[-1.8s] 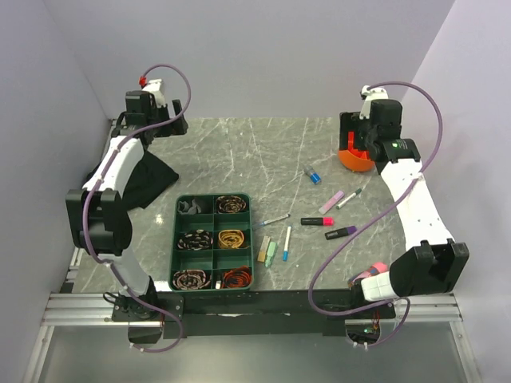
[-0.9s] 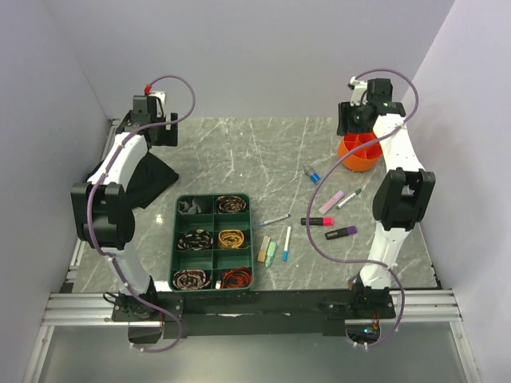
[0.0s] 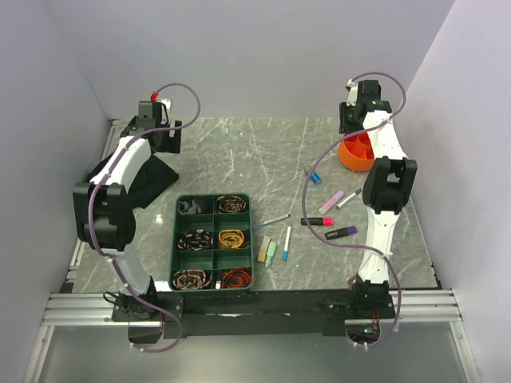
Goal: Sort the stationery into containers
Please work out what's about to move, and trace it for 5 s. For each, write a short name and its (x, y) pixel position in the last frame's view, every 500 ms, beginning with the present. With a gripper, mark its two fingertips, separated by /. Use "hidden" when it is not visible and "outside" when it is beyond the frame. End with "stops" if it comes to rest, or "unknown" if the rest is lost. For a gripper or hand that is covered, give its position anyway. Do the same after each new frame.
orange round divided organizer: (359, 151) (354, 145) (346, 143) (297, 149) (282, 159) (278, 163) stops
grey glue stick with blue cap: (312, 176) (312, 176) (312, 176) (309, 182) (305, 197) (305, 208) (305, 213) (304, 208) (304, 204) (303, 200) (303, 199)
robot's left gripper: (147, 145)/(174, 148) (148, 146)/(174, 149) (149, 150)/(175, 153) (149, 154)/(175, 157) (147, 153)/(174, 155) (148, 153)/(175, 155) (160, 145)/(186, 149) (183, 146)/(208, 154) (177, 147)/(202, 155) (175, 151)/(200, 160) (177, 152)/(201, 161)
robot's right gripper: (340, 132)/(347, 132) (340, 135)/(344, 134) (326, 138)/(326, 138) (283, 151)/(283, 151) (271, 163)/(271, 163) (268, 175)/(271, 167) (305, 163)/(314, 152) (328, 186)/(342, 190) (330, 188)/(341, 195) (331, 190)/(342, 197) (334, 191)/(339, 194)

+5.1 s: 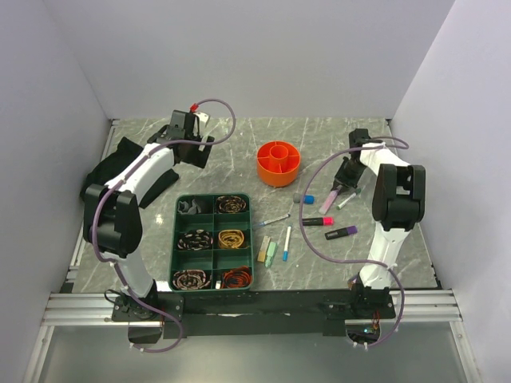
pale pink highlighter: (329, 201) (319, 168) (307, 148) (297, 146) (291, 149) (286, 150) stops
grey glue stick with blue cap: (303, 199) (304, 193) (305, 186) (308, 179) (311, 173) (313, 169) (316, 166) stops
robot's left gripper: (177, 152)/(201, 161) (175, 146)/(200, 155) (175, 144)/(200, 153) (174, 144)/(199, 153) (175, 146)/(200, 155) (175, 146)/(200, 155) (175, 145)/(200, 154) (201, 150)/(221, 165) (302, 173)/(304, 198) (318, 207)/(319, 229) (326, 208)/(328, 228)
robot's right gripper: (335, 192)/(335, 192) (310, 151)/(314, 152) (304, 132)/(309, 132) (296, 117)/(300, 116) (283, 124)/(288, 124) (283, 132)/(296, 130) (321, 164)/(334, 162) (329, 215)/(337, 205) (364, 191)/(377, 191) (377, 192)/(388, 196) (376, 195)/(386, 198)

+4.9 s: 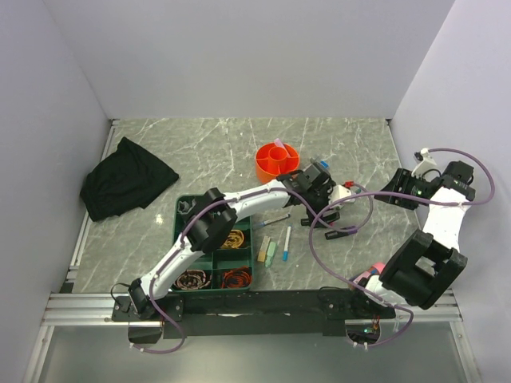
black highlighter with pink cap: (317, 221) (312, 217) (308, 210) (295, 170) (282, 131) (287, 122) (297, 135) (299, 143) stops
robot's left gripper: (325, 207)/(327, 228) (324, 214)/(327, 228) (318, 204)/(320, 210) (279, 117)/(283, 124) (282, 124)/(285, 128) (303, 124)/(306, 129) (310, 137)/(313, 142) (308, 134)/(311, 138) (301, 133)/(306, 140) (280, 109)/(288, 121) (242, 110)/(255, 127)
robot's right gripper: (376, 195)/(386, 199) (376, 195)/(387, 198) (383, 188)/(392, 190) (380, 180)/(390, 182) (377, 185)/(387, 188) (371, 185)/(381, 188) (370, 183)/(380, 186) (368, 187)/(377, 190) (367, 185)/(376, 188) (357, 175)/(366, 177) (326, 120)/(335, 120)

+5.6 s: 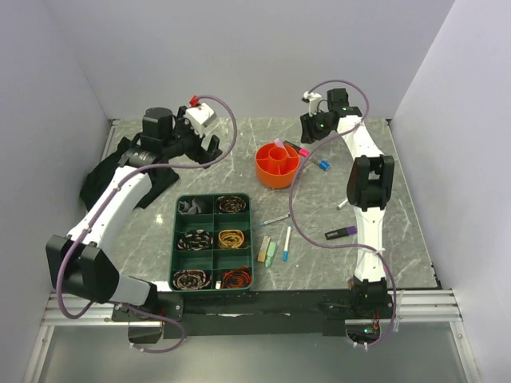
black highlighter with pink cap: (297, 148) (297, 148) (297, 148) (298, 148) (311, 137) (308, 139) (288, 151) (284, 153) (283, 152) (282, 143) (295, 150)
robot's left gripper: (202, 132)/(222, 152) (205, 134)/(224, 152) (207, 130)/(226, 148) (210, 125)/(229, 142) (228, 121)/(244, 136) (252, 125)/(260, 128) (268, 138)/(270, 138) (276, 150)/(277, 150) (278, 152)/(279, 152) (273, 138)/(274, 138) (288, 147)/(288, 147)
robot's right gripper: (302, 141)/(309, 137) (300, 150)/(307, 145) (298, 159)/(305, 153) (300, 157)/(304, 155) (315, 154)/(319, 150) (319, 149)/(322, 144) (299, 162)/(302, 157) (294, 163)/(296, 157) (291, 165)/(295, 156) (331, 145)/(334, 151) (317, 139)/(317, 142)

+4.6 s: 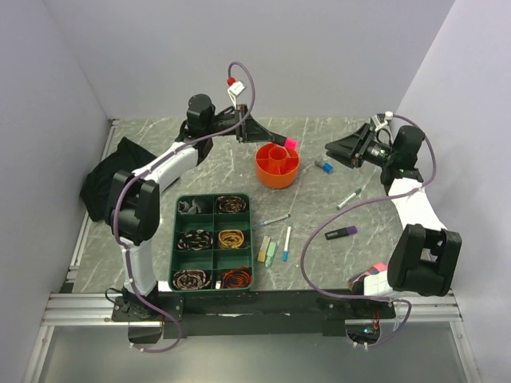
black highlighter with pink cap: (282, 140) (297, 152) (297, 148) (297, 148) (298, 144) (301, 131) (304, 140) (306, 148) (299, 154) (294, 149) (292, 146)
robot's left gripper: (274, 138)/(275, 138) (290, 149)/(290, 149) (290, 145)/(290, 145) (290, 145)/(290, 145) (290, 145)/(290, 145) (245, 129)/(252, 127) (218, 122)/(229, 126) (211, 131)/(223, 134) (211, 132)/(223, 135) (213, 133)/(224, 135) (215, 130)/(225, 131)
robot's right gripper: (326, 144)/(327, 150) (315, 140)/(314, 143) (310, 147)/(311, 150) (303, 148)/(303, 149) (303, 149)/(303, 150) (313, 126)/(315, 125) (304, 126)/(306, 125) (307, 147)/(309, 145) (300, 150)/(302, 148) (296, 147)/(297, 145) (293, 140)/(295, 138)

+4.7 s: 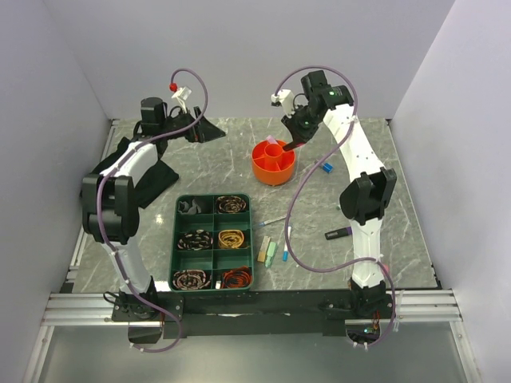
black highlighter with pink cap: (293, 145) (292, 146) (290, 147) (286, 145) (279, 144) (277, 144) (277, 144) (277, 144) (277, 144) (277, 144) hidden
black highlighter with purple cap: (341, 233) (341, 233) (341, 233) (341, 233) (341, 233) (341, 233) (341, 233) (341, 233) (341, 233) (337, 222) (323, 181)
robot's left gripper: (214, 132)/(225, 133) (215, 130)/(225, 131) (215, 133)/(225, 134) (216, 135)/(227, 136) (221, 137)/(232, 139) (238, 141)/(252, 151) (325, 168)/(333, 191) (348, 200)/(353, 223) (350, 221)/(354, 239) (350, 226)/(352, 235) (340, 225)/(341, 228)
robot's right gripper: (295, 143)/(296, 140) (292, 139)/(294, 137) (292, 147)/(293, 145) (285, 144)/(288, 137) (283, 132)/(291, 123) (333, 173)/(350, 178) (397, 164)/(410, 178) (411, 190)/(425, 205) (414, 192)/(427, 207) (401, 192)/(413, 205) (375, 175)/(386, 185)

